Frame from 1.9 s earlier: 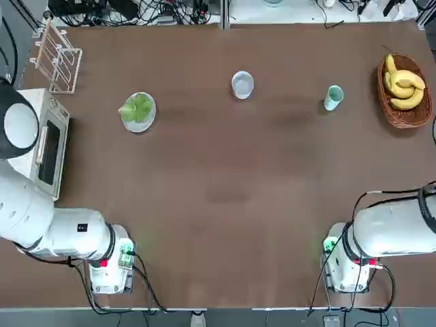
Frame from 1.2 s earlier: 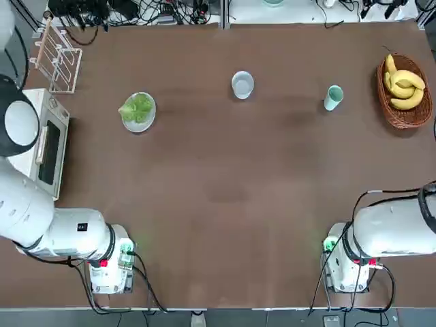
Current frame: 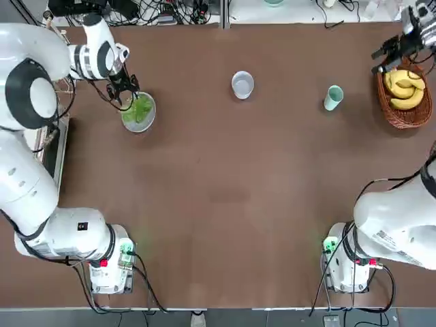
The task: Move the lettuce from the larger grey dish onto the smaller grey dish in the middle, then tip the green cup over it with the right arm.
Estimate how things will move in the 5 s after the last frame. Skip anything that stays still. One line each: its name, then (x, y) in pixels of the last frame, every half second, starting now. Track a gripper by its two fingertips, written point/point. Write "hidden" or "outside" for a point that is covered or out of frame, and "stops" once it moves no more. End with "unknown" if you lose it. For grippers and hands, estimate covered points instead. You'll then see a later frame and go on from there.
green lettuce leaf: (136, 108) (136, 108) (137, 108) (136, 99) (145, 72) (177, 61) (212, 67) (231, 70) (239, 78) stops
left gripper: (121, 105)/(138, 97) (126, 109)/(137, 104) (129, 111)/(137, 106) (131, 105)/(135, 103) (140, 76)/(143, 74) (175, 65)/(178, 64) (210, 72)/(213, 71) (228, 76)/(231, 75) (235, 83)/(239, 81) (236, 83)/(240, 80) (231, 78)/(238, 74)
right gripper: (372, 57)/(373, 71) (357, 75)/(358, 92) (351, 82)/(352, 101) (344, 87)/(345, 106) (342, 89)/(343, 108) (340, 87)/(341, 107) (338, 87)/(340, 107) (335, 86)/(337, 106) (333, 86)/(334, 107) (331, 87)/(331, 106) (328, 84)/(326, 102)

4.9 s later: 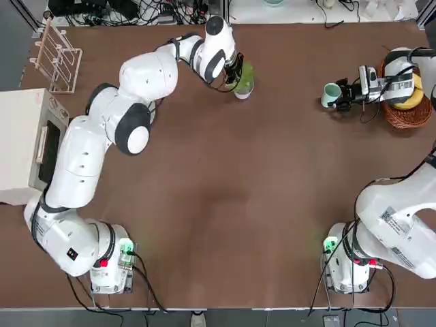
light green cup: (330, 95) (324, 83) (318, 71) (309, 63) (296, 62) (283, 61) (271, 66) (262, 70) (259, 73) (255, 75) (254, 77)
left gripper: (235, 82)/(240, 78) (217, 66)/(227, 57) (199, 49)/(214, 37) (189, 40)/(206, 25) outside outside outside outside outside outside outside
right gripper: (329, 87)/(328, 105) (323, 75)/(322, 92) (318, 63)/(316, 79) (309, 56)/(307, 70) (297, 55)/(293, 69) (285, 55)/(280, 68) (273, 60)/(267, 73) (264, 65)/(258, 77) (260, 67)/(254, 79) (256, 69)/(251, 80) (254, 70)/(249, 81)

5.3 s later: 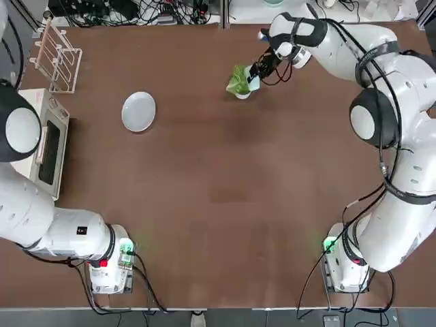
right gripper: (253, 71)/(248, 82) (252, 70)/(247, 81) (253, 69)/(247, 78) (253, 69)/(247, 79) (252, 73)/(247, 82) (252, 76)/(246, 84) (253, 76)/(245, 83) (255, 77)/(245, 82) (256, 80)/(244, 81) stops

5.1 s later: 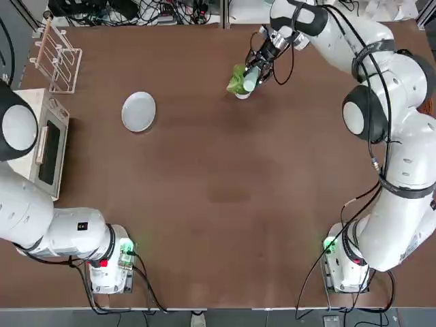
light green cup: (251, 78) (257, 76) (270, 72) (289, 77) (308, 84) (319, 90) (326, 96) (332, 101) stops
right gripper: (258, 82)/(244, 75) (261, 73)/(251, 77) (272, 67)/(268, 78) (290, 71)/(287, 85) (309, 77)/(306, 93) (320, 83)/(318, 100) (326, 88)/(324, 106) (331, 93)/(330, 112) (334, 94)/(333, 115) (339, 89)/(339, 112) (346, 81)/(347, 101)

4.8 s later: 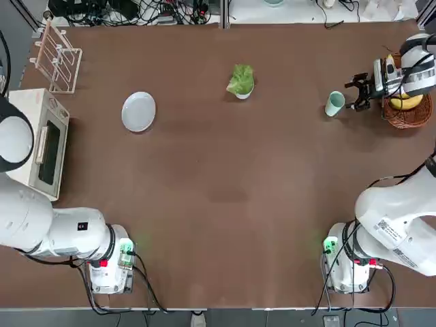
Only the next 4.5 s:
right gripper: (345, 86)/(346, 106) (349, 74)/(349, 92) (349, 54)/(345, 69) (345, 38)/(344, 49) (340, 27)/(347, 34) (335, 16)/(351, 19) (342, 7)/(363, 9) (345, 8)/(370, 9) stops

